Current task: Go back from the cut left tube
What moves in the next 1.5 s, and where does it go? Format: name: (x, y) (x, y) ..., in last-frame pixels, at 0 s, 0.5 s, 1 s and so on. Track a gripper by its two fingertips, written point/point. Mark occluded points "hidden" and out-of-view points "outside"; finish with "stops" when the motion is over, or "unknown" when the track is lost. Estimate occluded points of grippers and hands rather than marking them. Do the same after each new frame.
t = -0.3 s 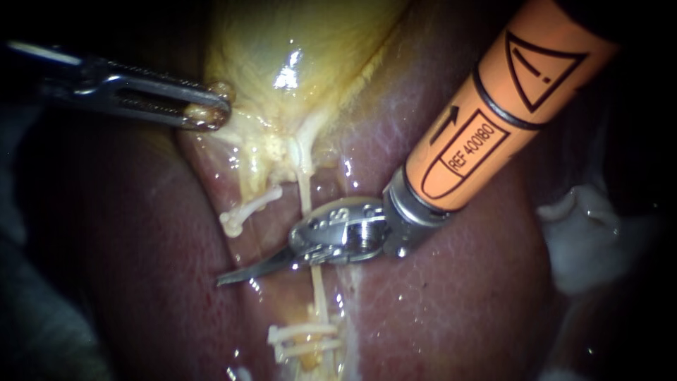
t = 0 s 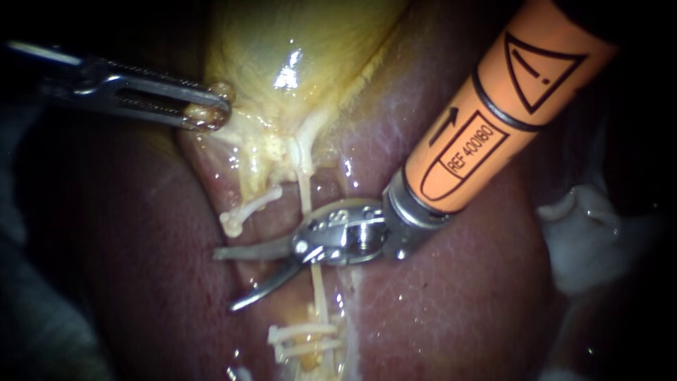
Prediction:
right gripper: (214, 254)/(231, 309) (256, 262)/(271, 321) (340, 230)/(347, 292) (423, 197)/(423, 264)

